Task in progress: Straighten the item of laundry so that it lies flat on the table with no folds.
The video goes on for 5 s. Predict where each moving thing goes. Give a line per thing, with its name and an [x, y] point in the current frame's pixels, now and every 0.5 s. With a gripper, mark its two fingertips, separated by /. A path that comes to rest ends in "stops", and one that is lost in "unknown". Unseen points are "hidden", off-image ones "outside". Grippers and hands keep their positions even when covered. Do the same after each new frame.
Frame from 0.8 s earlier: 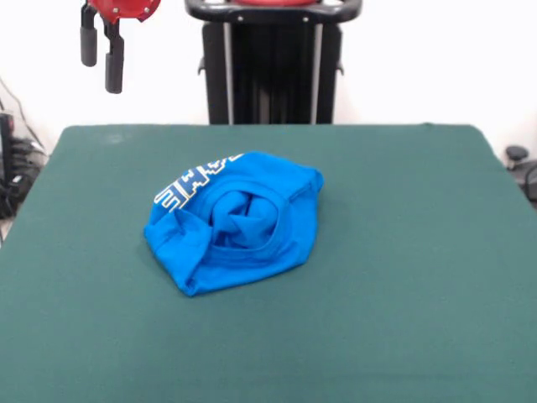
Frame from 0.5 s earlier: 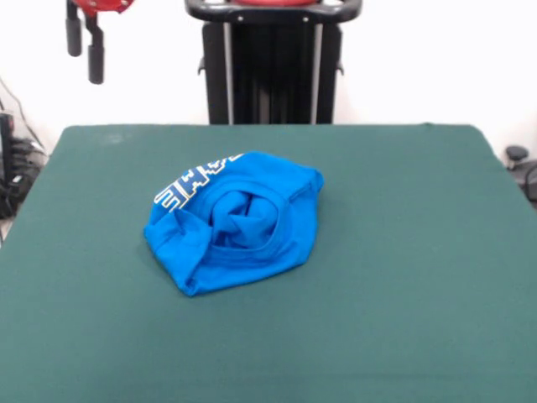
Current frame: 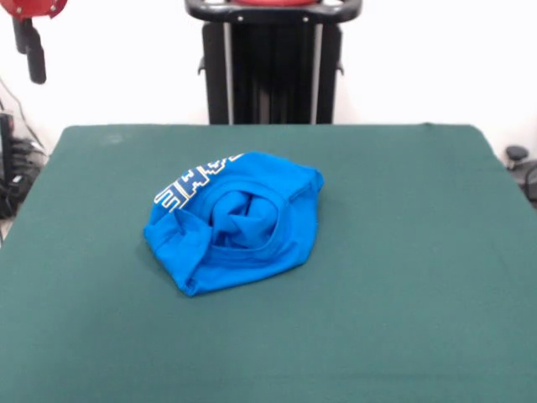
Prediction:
gripper: [32, 77]/[22, 54] [53, 118]/[41, 95] [97, 155]/[82, 131] [145, 190]/[126, 166] [183, 218]/[162, 195] [215, 247]/[193, 224] [233, 268]/[210, 245] [242, 263]/[219, 241] [246, 241]/[223, 220] [223, 259]/[201, 238] [228, 279]/[208, 258]

